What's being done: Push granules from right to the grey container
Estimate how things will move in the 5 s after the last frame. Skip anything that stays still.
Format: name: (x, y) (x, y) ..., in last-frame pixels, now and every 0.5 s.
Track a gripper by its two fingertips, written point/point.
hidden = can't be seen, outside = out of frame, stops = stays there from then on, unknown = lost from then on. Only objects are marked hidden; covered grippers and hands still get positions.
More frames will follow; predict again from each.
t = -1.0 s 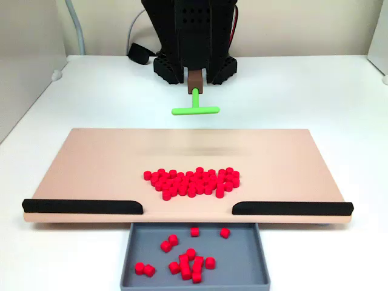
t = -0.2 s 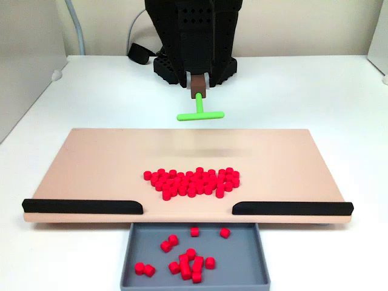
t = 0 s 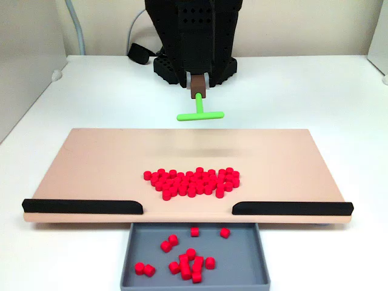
green T-shaped pusher with brown handle: (199, 99) (199, 98) (198, 98) (190, 98) (147, 100) (103, 111) (94, 141) (92, 175) (92, 180) (108, 178) (117, 178)
gripper: (190, 86)/(196, 86) (190, 85)/(196, 85) (188, 85)/(195, 85) (187, 85)/(195, 85) (126, 84)/(133, 82) (74, 103)/(79, 100) (58, 147)/(63, 143) (62, 180)/(66, 175) (61, 187)/(66, 182) (76, 186)/(80, 180) (92, 186)/(95, 181)

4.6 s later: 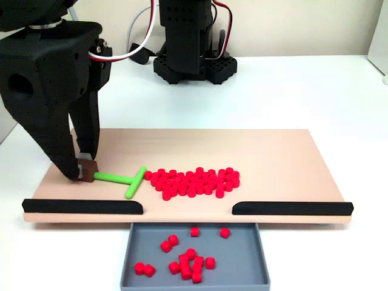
green T-shaped pusher with brown handle: (111, 177) (119, 178) (127, 179) (133, 182) (136, 185) (139, 188) (145, 193) (153, 198) (161, 200) (176, 154) (191, 85)
pile of red granules: (193, 182) (195, 182) (197, 182) (199, 182) (200, 183) (201, 184) (202, 184) stops
gripper: (81, 184)/(84, 179) (95, 186)/(99, 181) (101, 187)/(105, 182) (106, 188)/(110, 183) (108, 189)/(112, 184) (111, 189)/(116, 184) (116, 189)/(123, 184) (132, 189)/(138, 186) (142, 188)/(149, 187) (165, 150)/(173, 150) (185, 73)/(191, 73)

